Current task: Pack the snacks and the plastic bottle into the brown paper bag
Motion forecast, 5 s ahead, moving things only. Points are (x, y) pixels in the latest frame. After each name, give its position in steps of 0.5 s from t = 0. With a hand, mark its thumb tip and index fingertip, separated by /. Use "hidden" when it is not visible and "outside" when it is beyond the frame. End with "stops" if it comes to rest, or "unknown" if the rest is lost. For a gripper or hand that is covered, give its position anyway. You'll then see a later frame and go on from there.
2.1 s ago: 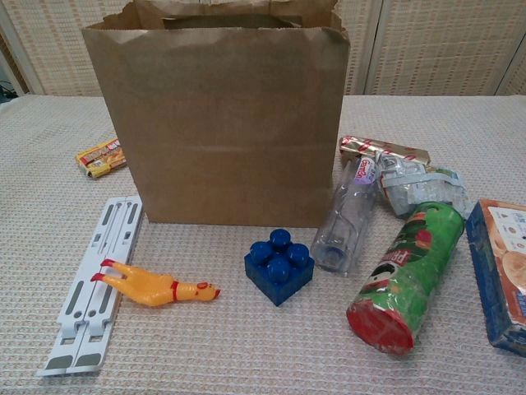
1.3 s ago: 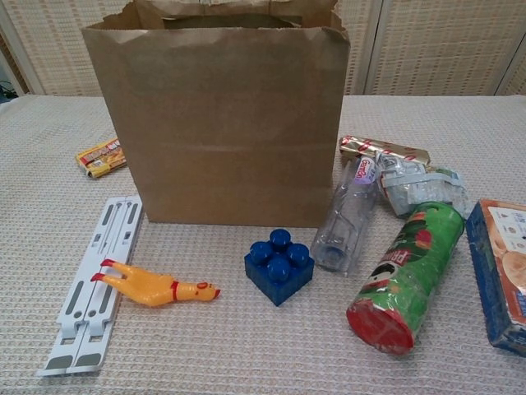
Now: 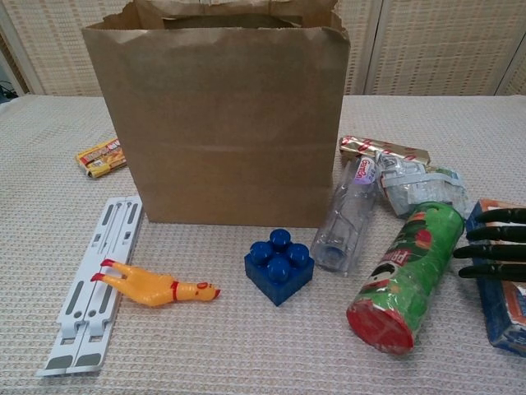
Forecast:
blue and orange snack box: (510, 276) (509, 273) (517, 172) (522, 12) hidden hidden (228, 8) hidden hidden hidden hidden
five-fingered robot hand: (524, 314)/(458, 273) (524, 311)/(454, 280) outside outside outside outside (267, 0)/(193, 0) outside outside (520, 256)/(410, 188) (474, 294)/(375, 225)

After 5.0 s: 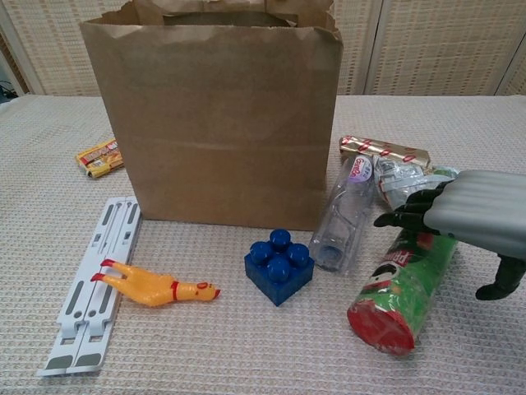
green Pringles can: (406, 278) (409, 282) (435, 242) hidden hidden (249, 7) (261, 4) hidden hidden hidden hidden
crumpled silver snack bag: (425, 188) (423, 189) (423, 189) (423, 189) (423, 189) (423, 189) (423, 189) (423, 189) (423, 189) (423, 189) (429, 175)
five-fingered robot hand: (477, 295)/(374, 223) (444, 285)/(389, 247) (473, 254)/(408, 214) outside outside (276, 29)/(247, 0) (299, 18)/(259, 0) (379, 37)/(344, 0) (474, 143)/(441, 59) (464, 207)/(416, 136) (442, 198)/(407, 144)

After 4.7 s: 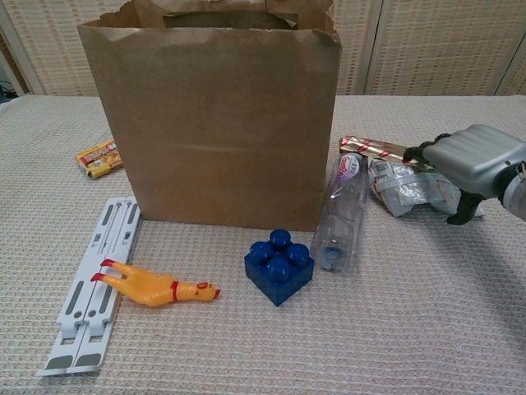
crumpled silver snack bag: (423, 189) (433, 163) (470, 35) hidden (253, 13) (299, 16) hidden hidden hidden hidden hidden
gold and red snack packet: (384, 155) (384, 156) (385, 156) (385, 156) (385, 156) (385, 156) (385, 156) (385, 156) (384, 156) (378, 160) (384, 127)
five-fingered robot hand: (448, 221)/(404, 159) (437, 178)/(410, 131) (457, 35)/(436, 0) outside (249, 20)/(222, 0) outside (458, 57)/(436, 0) (432, 115)/(416, 50) (404, 165)/(392, 99) (383, 177)/(374, 126) (380, 140)/(381, 102)

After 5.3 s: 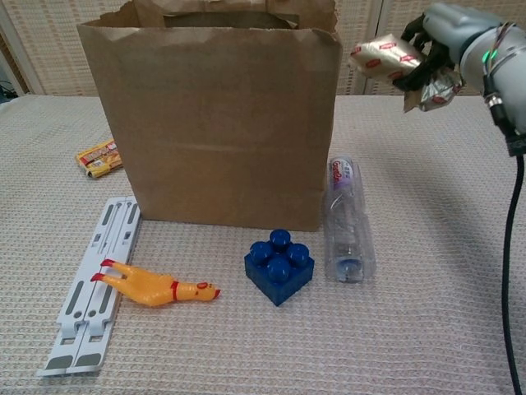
gold and red snack packet: (405, 71) hidden (270, 12) hidden hidden hidden hidden hidden hidden hidden hidden
clear plastic bottle: (348, 221) (348, 221) (348, 221) (348, 221) (348, 221) (348, 221) (348, 221) (360, 214) (381, 204) (425, 75) hidden
five-fingered robot hand: (394, 83)/(402, 40) outside (282, 29)/(263, 0) outside (468, 81)/(448, 0) (466, 152)/(397, 94) (442, 227)/(334, 193) (414, 235)/(328, 210) (401, 231)/(345, 215) (447, 88)/(388, 77) outside

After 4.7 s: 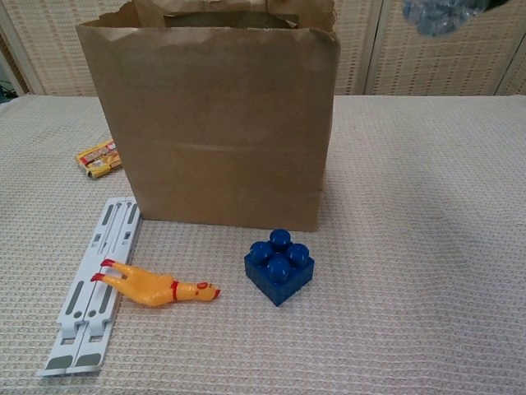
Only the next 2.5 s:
clear plastic bottle: (441, 4) hidden (244, 25) (247, 33) stops
five-fingered robot hand: (468, 7)/(403, 0) outside (279, 26)/(210, 30) (288, 16)/(161, 7) outside outside

